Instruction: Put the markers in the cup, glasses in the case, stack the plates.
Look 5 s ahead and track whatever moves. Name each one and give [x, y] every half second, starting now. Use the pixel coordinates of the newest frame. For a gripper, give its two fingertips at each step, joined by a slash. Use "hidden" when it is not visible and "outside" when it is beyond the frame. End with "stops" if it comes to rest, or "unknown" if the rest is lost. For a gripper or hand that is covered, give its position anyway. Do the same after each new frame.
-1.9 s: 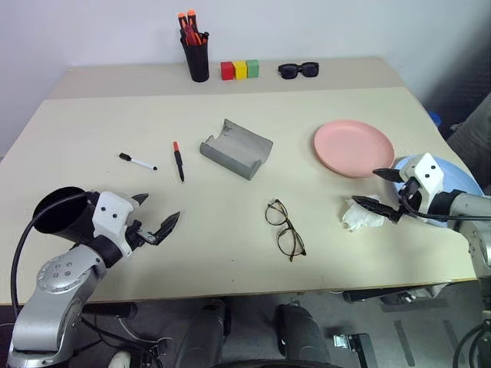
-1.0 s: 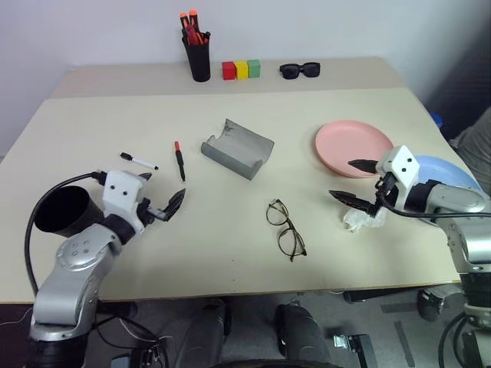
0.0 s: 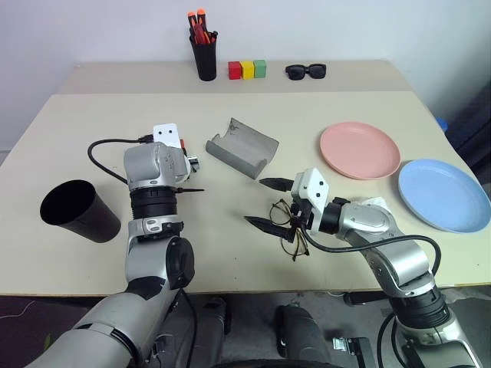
black marker with red cap: [185, 159] hidden [101, 71] [25, 101] [9, 154] [17, 167] [87, 177] [109, 178] hidden [106, 178] hidden
left gripper: [164, 161]/[196, 159] [182, 163]/[186, 163] [126, 106]/[131, 105] [38, 118]/[44, 116] [23, 170]/[30, 167] [33, 187]/[39, 183] [19, 198]/[57, 179] [29, 152]/[78, 135] [97, 160]/[140, 142] [101, 175]/[125, 159] [104, 178]/[113, 173]
right gripper: [259, 181]/[244, 217] [256, 185]/[241, 220] [252, 171]/[236, 206] [238, 170]/[225, 207] [229, 168]/[218, 207] [227, 168]/[216, 208] stops

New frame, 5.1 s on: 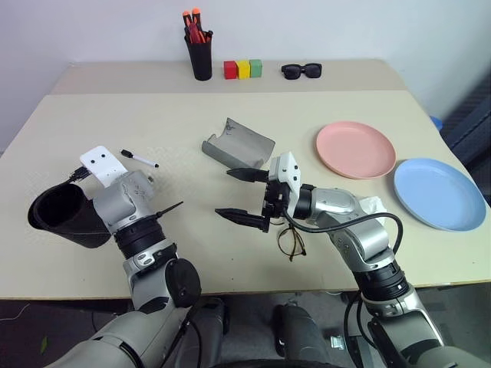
black marker with red cap: hidden [125, 161] hidden hidden hidden [55, 77] [29, 133] [9, 178] hidden [58, 202] [56, 203]
left gripper: [105, 179]/[110, 176] [127, 167]/[132, 165] [134, 195]/[169, 189] [134, 187]/[166, 172] [144, 180]/[150, 178] [61, 94]/[68, 91] [30, 141]/[37, 138] [8, 180]/[15, 176] [0, 189]/[50, 168] [38, 122]/[94, 110] [98, 139]/[138, 122]
right gripper: [226, 172]/[215, 210] [227, 173]/[216, 211] [229, 173]/[218, 212] [229, 173]/[217, 210] [230, 173]/[218, 209] [233, 170]/[221, 206] [232, 166]/[219, 201] [230, 163]/[217, 198] [228, 165]/[216, 202] stops

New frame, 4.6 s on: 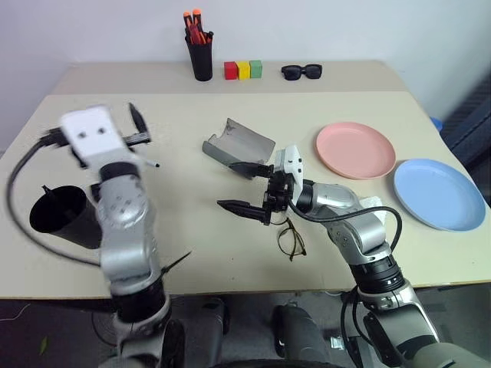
white marker with black cap: [141, 159] hidden hidden hidden hidden [31, 94] [13, 174] [24, 189] hidden hidden hidden
left gripper: [75, 121]/[130, 103] [103, 143]/[140, 127] [128, 161]/[147, 148] [136, 156]/[140, 152] [111, 128]/[117, 125] [34, 108]/[44, 105] [11, 182]/[23, 177] [17, 193]/[41, 184] [58, 138]/[102, 133] [113, 143]/[145, 147] [168, 148]/[187, 160]
right gripper: [229, 166]/[216, 202] [229, 167]/[216, 202] [227, 170]/[215, 206] [218, 178]/[210, 221] [214, 187]/[208, 229] [215, 190]/[209, 230] [214, 192]/[209, 232] [213, 191]/[208, 232] [213, 189]/[208, 230] [229, 184]/[219, 221] [245, 179]/[230, 212]

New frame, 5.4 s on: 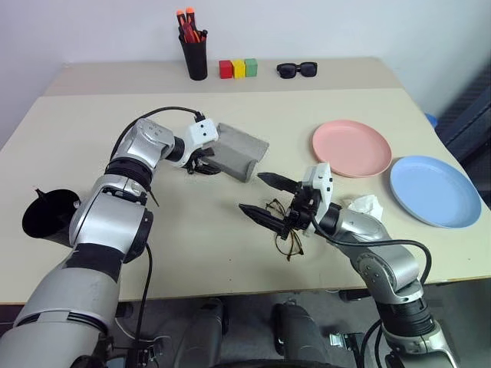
gray glasses case: [232, 152] [229, 155] [229, 173] [217, 195] [216, 195] [216, 195] [216, 195] [216, 195] [216, 197] stops
tortoiseshell eyeglasses: [286, 229] [286, 229] [286, 229] [286, 229] [285, 228] [284, 227] [283, 226] [218, 189] [217, 199] [222, 206] [222, 207]
left gripper: [213, 152]/[221, 171] [228, 171]/[229, 175] [225, 192]/[226, 197] [219, 203]/[222, 215] [221, 204]/[228, 222] [217, 214]/[227, 233] [214, 224]/[226, 243] [187, 231]/[202, 244] [176, 241]/[193, 254] [180, 228]/[187, 233] [192, 160]/[197, 162]
right gripper: [257, 175]/[239, 205] [260, 174]/[242, 205] [267, 178]/[250, 207] [296, 180]/[281, 206] [294, 193]/[283, 212] [291, 205]/[284, 216] [287, 217]/[285, 221] [220, 181]/[220, 186] [218, 192]/[218, 196] [221, 175]/[223, 196] [239, 185]/[239, 211]

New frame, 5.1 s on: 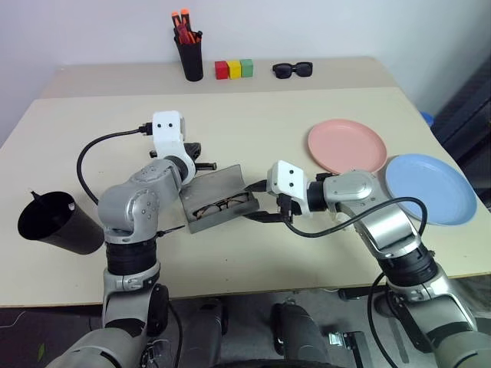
black marker with red cap: [48, 207] [49, 206] [51, 206] [53, 205] [53, 205] [57, 204] [61, 203] stops
white marker with black cap: [72, 215] [73, 214] [75, 213] [76, 212] [78, 211] [80, 210] stops
gray glasses case: [218, 199] [220, 202] [223, 206] [226, 210] stops
pink plate: [348, 147] [349, 147] [350, 148] [351, 148] [358, 147] [400, 158] [453, 177] [447, 192] stops
crumpled white tissue: [356, 212] [358, 212] [359, 212] [361, 212] [364, 213] [364, 213] [364, 213] [364, 212] [374, 199] hidden hidden
left gripper: [195, 143]/[200, 146] [202, 164]/[206, 166] [211, 183]/[215, 187] [221, 202]/[224, 207] [247, 208]/[250, 212] [263, 211]/[266, 215] [274, 210]/[276, 214] [272, 209]/[274, 213] [273, 205]/[275, 209] [229, 184]/[231, 186] [184, 163]/[188, 163]
right gripper: [243, 189]/[242, 215] [263, 184]/[259, 209] [280, 176]/[274, 199] [296, 167]/[288, 189] [332, 161]/[324, 170] [375, 178]/[369, 184] [419, 195]/[410, 203] [382, 189]/[364, 208] [384, 196]/[381, 200] [361, 170]/[349, 184] [338, 144]/[318, 168]

